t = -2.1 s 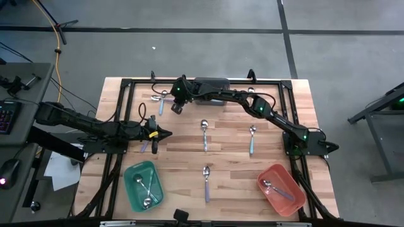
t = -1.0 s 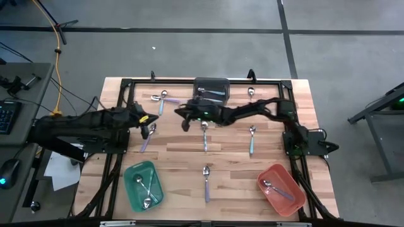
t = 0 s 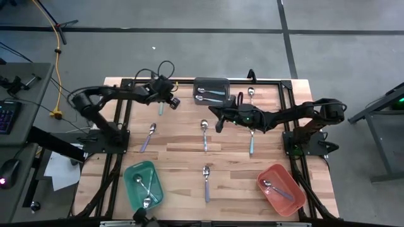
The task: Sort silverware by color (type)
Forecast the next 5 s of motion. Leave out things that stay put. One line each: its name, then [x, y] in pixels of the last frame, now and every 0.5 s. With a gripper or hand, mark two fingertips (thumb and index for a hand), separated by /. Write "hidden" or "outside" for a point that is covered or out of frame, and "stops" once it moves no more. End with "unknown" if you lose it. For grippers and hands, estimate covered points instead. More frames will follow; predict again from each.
robot's left gripper: [172, 96]/[172, 96] [172, 99]/[172, 99] [175, 107]/[175, 107] [170, 104]/[170, 104] [173, 94]/[174, 96] [176, 92]/[178, 97] [174, 90]/[176, 95] [173, 91]/[176, 96] stops

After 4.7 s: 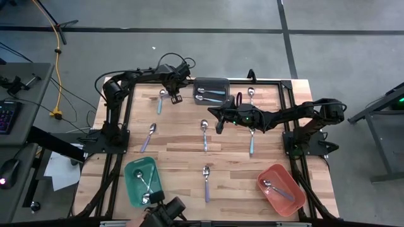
purple-handled spoon: [169, 95] [166, 100] [164, 99] [164, 99] [164, 98] [166, 99] [179, 109] [188, 116] [191, 119] [191, 119] [207, 124]
robot's left gripper: [172, 92]/[172, 92] [176, 97]/[176, 97] [176, 98]/[176, 99] [172, 94]/[174, 99] [172, 95]/[173, 97] [173, 91]/[173, 92] [184, 99]/[185, 101] [191, 112]/[191, 114] [192, 115]/[192, 117] [192, 113]/[192, 118] [190, 115]/[191, 123]
robot's right gripper: [208, 109]/[208, 109] [207, 110]/[207, 110] [207, 110]/[207, 110] [207, 110]/[207, 110] [207, 110]/[207, 110] [207, 110]/[207, 110] [208, 115]/[208, 115] [196, 126]/[197, 120] [188, 125]/[190, 118] [187, 122]/[187, 121] [203, 125]/[203, 124]

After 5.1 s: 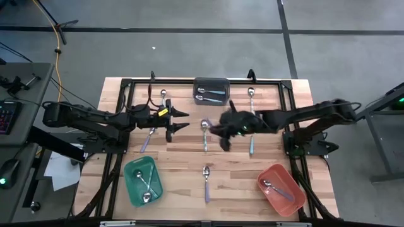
purple-handled spoon: [211, 125] [259, 170] [265, 177] [270, 184] [273, 188] stops
robot's left gripper: [189, 115]/[190, 123] [187, 117]/[188, 125] [187, 117]/[188, 125] [187, 122]/[187, 129] [187, 127]/[187, 134] [187, 126]/[187, 129] [187, 125]/[187, 128] [187, 128]/[187, 132] stops
robot's right gripper: [211, 131]/[211, 131] [260, 175]/[260, 175] [276, 187]/[276, 187] [275, 188]/[277, 185] [260, 175]/[260, 175] [225, 150]/[225, 150] [227, 124]/[229, 122] [225, 126]/[227, 124] [221, 128]/[224, 124] [212, 133]/[218, 128] [199, 132]/[205, 128]

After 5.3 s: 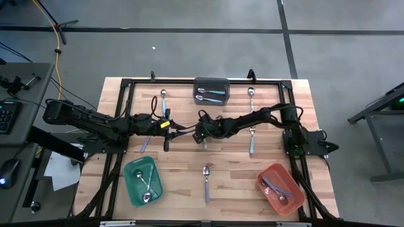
pale green-handled spoon: [205, 135] [208, 131] [207, 127] [206, 124] [206, 131] [206, 131] [202, 135] [189, 148] [155, 174] [149, 187] [150, 180]
robot's left gripper: [187, 129]/[187, 133] [187, 129]/[187, 133] [188, 133]/[187, 136] [199, 134]/[199, 139] [211, 129]/[211, 139] [215, 133]/[215, 139] [214, 135]/[214, 135] [192, 148]/[191, 148] [160, 166]/[159, 166] [143, 177]/[143, 177] [141, 178]/[140, 179]
robot's right gripper: [201, 128]/[205, 125] [203, 129]/[203, 129] [204, 123]/[204, 123] [207, 125]/[207, 125] [208, 131]/[208, 131] [209, 131]/[209, 131] [208, 132]/[209, 130] [216, 124]/[217, 119] [216, 123]/[216, 123] stops

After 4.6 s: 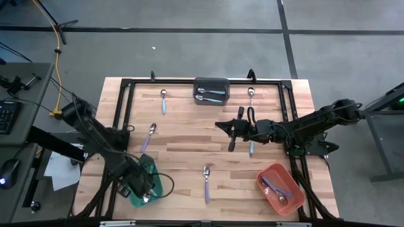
pale green-handled spoon: [149, 189] [150, 180] stops
blue-handled spoon: [252, 139] [252, 139] [252, 139] [252, 139] [252, 139] [252, 139] [252, 139] [249, 137] [236, 127] [222, 105] [214, 92]
robot's left gripper: [141, 177]/[141, 177] [141, 178]/[140, 179] [146, 177]/[145, 178] [174, 173]/[174, 173] [188, 145]/[188, 145] [190, 131]/[190, 131] [191, 131]/[191, 131] [184, 125]/[184, 125] stops
robot's right gripper: [215, 124]/[215, 124] [215, 124]/[215, 124] [215, 125]/[215, 125] [217, 127]/[217, 127] [235, 121]/[235, 120] [251, 133]/[255, 132] [250, 136]/[254, 135] [248, 136]/[248, 136] [230, 122]/[230, 122] [210, 88]/[210, 88] [209, 92]/[209, 92]

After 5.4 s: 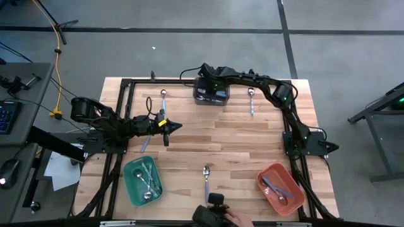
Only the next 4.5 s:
purple-handled spoon: [148, 137] [148, 137] [148, 137] [148, 137] [148, 137] [148, 137] [148, 137] [151, 136] [171, 131] [180, 129]
hand on the right: [225, 216]/[227, 209] [224, 225]/[224, 220] outside outside outside outside outside outside outside outside
robot's left gripper: [182, 125]/[182, 125] [182, 125]/[182, 126] [182, 126]/[182, 126] [180, 129]/[180, 130] [167, 132]/[167, 132] [150, 133]/[152, 136] [149, 133]/[152, 136] [152, 133]/[152, 133] [175, 129]/[175, 129] [183, 126]/[183, 126]
robot's right gripper: [208, 91]/[208, 90] [206, 92]/[206, 92] [209, 104]/[209, 104] [222, 121]/[222, 121] [222, 123]/[222, 123] [222, 124]/[222, 124] [221, 126]/[221, 126] [221, 126]/[221, 126] [219, 129]/[219, 129] [199, 137]/[200, 131]

